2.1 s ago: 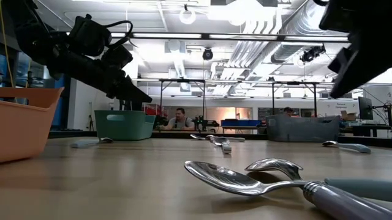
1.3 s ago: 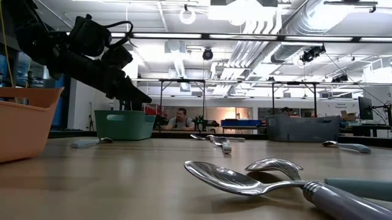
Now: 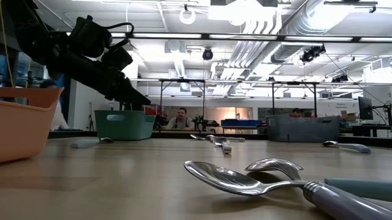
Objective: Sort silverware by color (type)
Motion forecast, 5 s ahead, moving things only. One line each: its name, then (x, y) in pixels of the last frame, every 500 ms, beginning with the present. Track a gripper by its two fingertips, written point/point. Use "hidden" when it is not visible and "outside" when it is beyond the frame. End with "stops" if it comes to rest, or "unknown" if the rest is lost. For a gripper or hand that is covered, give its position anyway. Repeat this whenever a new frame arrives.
gray-handled spoon: hidden hidden hidden (327, 79) (209, 83) (181, 66) (159, 58) (153, 41) (151, 36) stops
robot's left gripper: (150, 102)/(150, 102) (150, 102)/(150, 102) (150, 102)/(150, 102) (150, 102)/(150, 102) (148, 93)/(148, 92) (131, 82)/(131, 82) (132, 75)/(132, 74) (138, 57)/(134, 55) (151, 52)/(146, 49) (159, 55)/(157, 53) (158, 56)/(158, 55)
robot's right gripper: outside outside outside (322, 104)/(320, 104) (212, 91)/(211, 91) (179, 64)/(179, 64) (154, 62)/(154, 62) (152, 36)/(152, 36) (150, 34)/(150, 34) (150, 35)/(150, 36) (150, 39)/(150, 40)

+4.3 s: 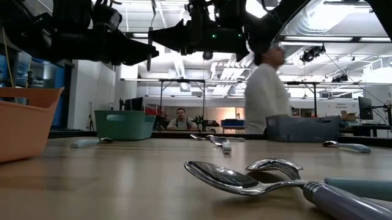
gray-handled spoon: (151, 35) (151, 36) (149, 44) (140, 80) (134, 109) hidden hidden hidden hidden hidden hidden
robot's left gripper: (158, 53)/(155, 50) (158, 55)/(158, 54) (157, 61)/(157, 60) (139, 94)/(140, 94) (124, 118)/(125, 118) (119, 126)/(124, 127) (124, 122)/(126, 124) (130, 112)/(133, 113) (117, 116)/(123, 116) (118, 124)/(123, 125) (115, 128)/(120, 129)
robot's right gripper: (150, 35)/(150, 35) (150, 37)/(150, 37) (159, 49)/(161, 51) (203, 66)/(203, 66) (218, 78)/(218, 78) (218, 80)/(218, 80) (220, 83)/(220, 83) (215, 71)/(215, 71) (217, 65)/(217, 65) stops

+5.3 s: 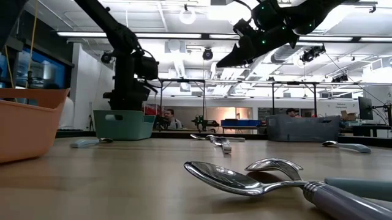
gray-handled spoon: hidden hidden hidden hidden hidden (129, 112) (128, 89) (103, 63) (47, 46) (7, 78) hidden
orange plastic basket: (26, 125) (28, 125) (31, 126) stops
robot's left gripper: (119, 121)/(123, 122) (115, 129)/(119, 131) (119, 129)/(122, 131) (115, 132)/(119, 133) (113, 133)/(115, 134) (117, 122)/(117, 122) (124, 88)/(124, 88) (103, 63)/(103, 63) (16, 39)/(17, 38) outside outside

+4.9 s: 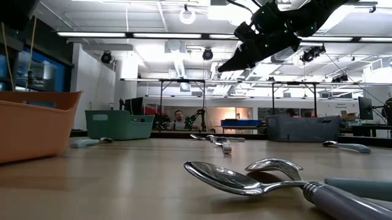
robot's left gripper: outside (29, 50)/(28, 47) (101, 97)/(101, 97) (116, 114)/(116, 114) (127, 113)/(127, 113) (126, 112)/(126, 112) (152, 106)/(152, 106) (165, 94)/(165, 94) (166, 90)/(166, 90) (166, 90)/(166, 90) (168, 84)/(168, 84)
robot's right gripper: (218, 70)/(218, 70) (219, 71)/(219, 71) (223, 78)/(223, 78) (222, 77)/(222, 77) (221, 75)/(221, 75) (221, 75)/(221, 75) (219, 75)/(219, 75) (225, 87)/(225, 87) (224, 88)/(224, 88) (228, 92)/(228, 93) (219, 79)/(221, 81)

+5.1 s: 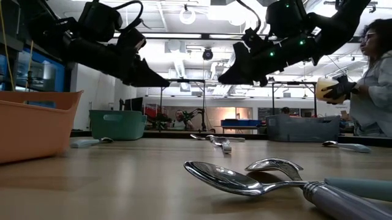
pale-handled spoon: (217, 138) (217, 138) (217, 138) (217, 138) (217, 138) (217, 138) (217, 138) (217, 138) (218, 138) (203, 124) (187, 103)
robot's left gripper: (168, 84)/(168, 84) (157, 88)/(157, 88) (158, 86)/(158, 86) (158, 86)/(158, 86) (158, 87)/(158, 87) (156, 92)/(156, 92) (155, 95)/(155, 95) (155, 95)/(155, 95) (155, 95)/(155, 95) (155, 95)/(155, 95) (157, 89)/(157, 89)
robot's right gripper: (218, 81)/(220, 82) (215, 79)/(217, 81) (219, 85)/(222, 85) (220, 88)/(226, 89) (220, 86)/(225, 88) (218, 120)/(221, 120) (224, 140)/(227, 139) (226, 142)/(228, 142) (225, 140)/(225, 140) (213, 115)/(213, 115) (189, 110)/(189, 110)

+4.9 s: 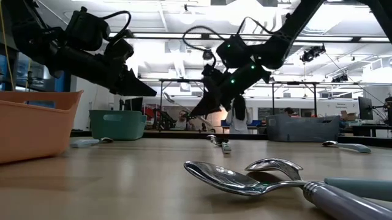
pale-handled spoon: (187, 110) (187, 73) (181, 42) (166, 50) (150, 58) (138, 64) hidden hidden hidden hidden hidden
robot's left gripper: (155, 93)/(155, 93) (161, 73)/(161, 71) (178, 41)/(177, 34) (179, 28)/(179, 26) (173, 27)/(173, 27) (138, 65)/(138, 65) (127, 106)/(127, 106) (117, 124)/(118, 124) (128, 106)/(128, 106) (143, 75)/(143, 75) (143, 73)/(143, 73)
robot's right gripper: (192, 114)/(192, 114) (190, 79)/(190, 79) (182, 53)/(182, 53) (181, 54)/(181, 54) (185, 69)/(187, 72) (205, 76)/(206, 76) (208, 81)/(208, 82) (208, 82)/(208, 82) (215, 87)/(215, 87) (243, 90)/(243, 90) (308, 108)/(309, 108)

